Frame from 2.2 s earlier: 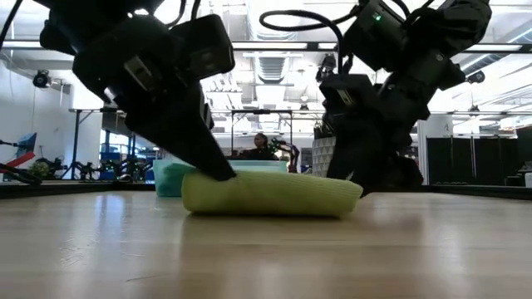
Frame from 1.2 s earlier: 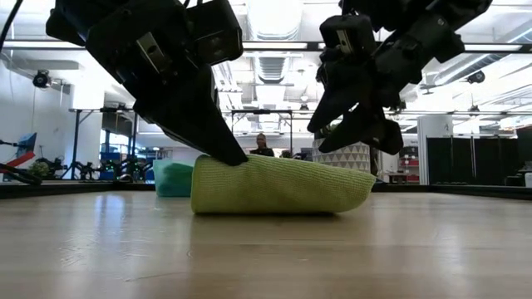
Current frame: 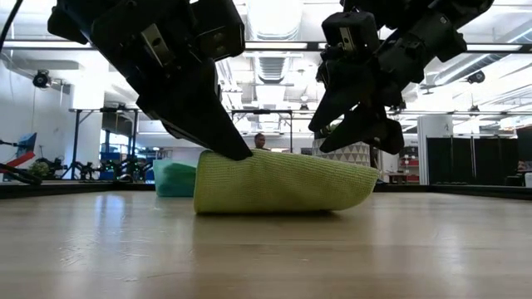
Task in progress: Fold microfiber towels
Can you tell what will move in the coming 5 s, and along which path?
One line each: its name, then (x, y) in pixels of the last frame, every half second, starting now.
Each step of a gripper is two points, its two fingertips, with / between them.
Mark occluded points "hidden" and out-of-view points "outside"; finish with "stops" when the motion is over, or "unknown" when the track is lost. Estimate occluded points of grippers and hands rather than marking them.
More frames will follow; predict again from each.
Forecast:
yellow-green microfiber towel: (281, 183) (282, 183) (284, 181) (286, 176) (289, 171) (293, 166) (300, 162) (306, 158) (306, 167) (304, 175) (301, 183)
robot's left gripper: (247, 158)/(247, 158) (246, 158)/(246, 158) (255, 152)/(255, 152) (257, 145)/(257, 145) (259, 128)/(259, 128) (264, 121)/(264, 121) (270, 113)/(270, 113) (282, 107)/(282, 107) (277, 120)/(277, 120) (272, 150)/(272, 150) (260, 172)/(260, 172)
robot's right gripper: (311, 132)/(321, 150) (312, 132)/(321, 150) (294, 147)/(306, 164) (299, 199)/(311, 209) (326, 138)/(334, 148) (355, 120)/(362, 131) (360, 118)/(366, 133) (365, 117)/(370, 132) (391, 108)/(394, 127) (373, 95)/(375, 115) (323, 146)/(329, 159)

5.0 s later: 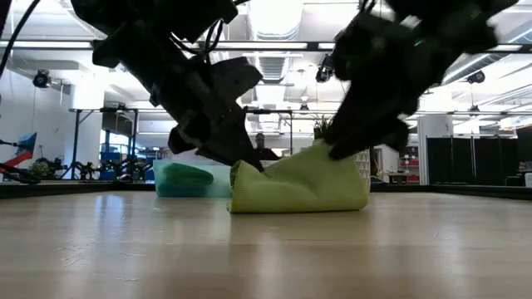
yellow-green microfiber towel: (301, 183) (299, 191) (298, 191) (298, 191) (298, 191) (298, 191) (299, 191) (299, 191) (303, 192) (306, 194) (315, 195)
robot's left gripper: (260, 170)/(260, 170) (258, 184)/(258, 184) (258, 177)/(262, 175) (246, 177)/(263, 171) (232, 166)/(248, 161) (232, 165)/(249, 158) (224, 184)/(246, 173) (225, 206)/(249, 200) (226, 209)/(255, 193) (223, 215)/(251, 206) (255, 222)/(289, 209)
robot's right gripper: (328, 142)/(333, 155) (325, 183)/(333, 191) (324, 177)/(332, 185) (323, 164)/(332, 174) (331, 149)/(338, 159) (329, 132)/(335, 144) (330, 116)/(343, 136) (362, 163)/(377, 180) (416, 145)/(430, 169) (389, 195)/(413, 214) (338, 189)/(362, 213)

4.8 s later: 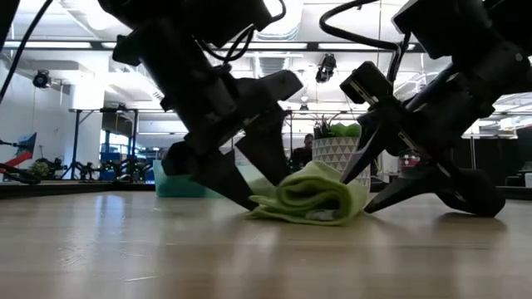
yellow-green microfiber towel: (311, 195) (322, 196) (328, 197) (335, 198) (335, 197) (273, 148) (241, 149) (230, 156) (248, 173) (250, 172) (252, 171)
robot's left gripper: (249, 222)/(282, 211) (254, 224)/(288, 210) (214, 220)/(244, 213) (247, 276)/(265, 271) (248, 275)/(259, 272) (156, 159)/(163, 158) (138, 165)/(146, 163) (135, 192)/(144, 190) (136, 191)/(144, 189) (139, 191)/(147, 189) (140, 189)/(148, 188)
robot's right gripper: (341, 190)/(362, 212) (331, 186)/(356, 212) (330, 187)/(352, 211) (326, 193)/(349, 216) (322, 193)/(323, 194) (271, 121)/(271, 121) (230, 100)/(230, 100) (235, 145)/(235, 145) (252, 168)/(253, 168) (253, 159)/(262, 161) (250, 145)/(257, 146)

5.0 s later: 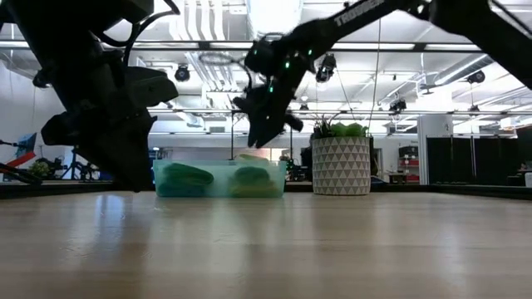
robot's left gripper: (140, 189)/(148, 188) (141, 189)/(148, 189) (152, 179)/(157, 179) (210, 62)/(214, 57) outside (126, 8)/(125, 1) (134, 37)/(133, 29) (140, 69)/(140, 62) (142, 76)/(142, 69) stops
robot's right gripper: (250, 145)/(257, 146) (251, 154)/(251, 154) (248, 145)/(248, 145) outside outside outside (424, 8)/(424, 8) (419, 37)/(419, 37) (415, 81)/(415, 81) stops

